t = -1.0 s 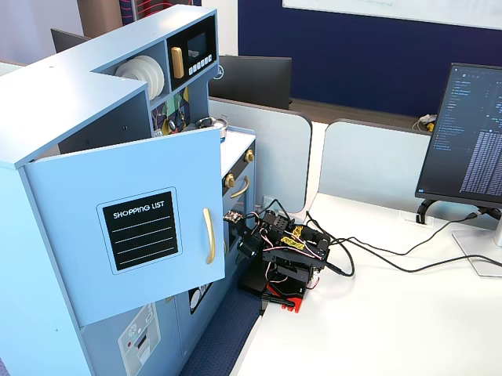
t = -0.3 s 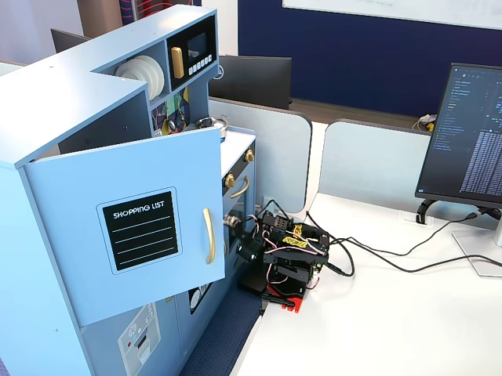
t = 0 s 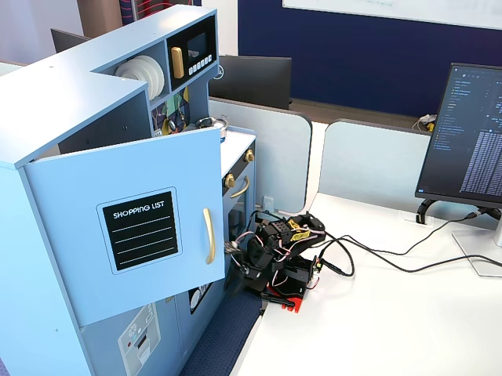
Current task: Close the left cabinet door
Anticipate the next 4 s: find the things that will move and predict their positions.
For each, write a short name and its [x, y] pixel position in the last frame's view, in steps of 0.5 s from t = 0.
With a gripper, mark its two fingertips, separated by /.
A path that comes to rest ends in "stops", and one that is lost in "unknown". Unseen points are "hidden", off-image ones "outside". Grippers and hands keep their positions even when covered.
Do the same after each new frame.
blue cabinet door with shopping list: [135, 221] [135, 221] [135, 221] [119, 212] [103, 203] stops
black robot gripper: [224, 291]/[231, 296] [238, 322]/[250, 325] [212, 324]/[224, 331] [182, 279]/[189, 287] [151, 233]/[155, 244] [199, 246]/[203, 252] [230, 256]/[233, 259] [233, 261]/[236, 264] [235, 265]/[238, 268]

